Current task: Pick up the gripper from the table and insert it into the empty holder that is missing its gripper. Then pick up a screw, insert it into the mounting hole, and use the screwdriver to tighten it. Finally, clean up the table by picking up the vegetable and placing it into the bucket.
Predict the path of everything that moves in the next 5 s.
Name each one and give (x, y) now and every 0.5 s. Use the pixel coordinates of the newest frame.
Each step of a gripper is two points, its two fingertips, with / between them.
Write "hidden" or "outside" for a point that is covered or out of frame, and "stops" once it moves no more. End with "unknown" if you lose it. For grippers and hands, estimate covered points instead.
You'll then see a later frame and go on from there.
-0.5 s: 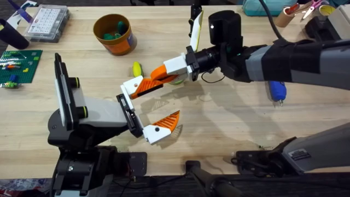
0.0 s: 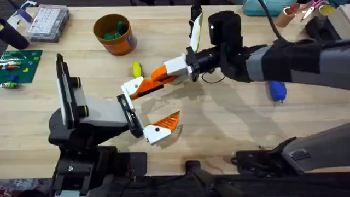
orange gripper finger: (147, 88) (147, 88) (147, 88) (147, 88) (147, 88) (147, 87) (148, 86) (146, 84) (141, 82) stops
robot's left gripper: (164, 85)/(180, 112) (164, 85)/(180, 112) (164, 85)/(180, 112) (164, 85)/(179, 112) (164, 85)/(179, 111) (163, 85)/(179, 111) (163, 85)/(179, 110) (162, 84)/(178, 109) (158, 81)/(176, 103) (157, 80)/(176, 103) (162, 84)/(178, 109)
robot's right gripper: (154, 79)/(154, 79) (154, 79)/(155, 80) (154, 72)/(160, 83) (159, 77)/(163, 87) (161, 82)/(164, 89) (162, 86)/(162, 86) (162, 84)/(162, 84) (159, 84)/(159, 84) (153, 81)/(153, 81) (151, 81)/(153, 82) (147, 86)/(151, 89)

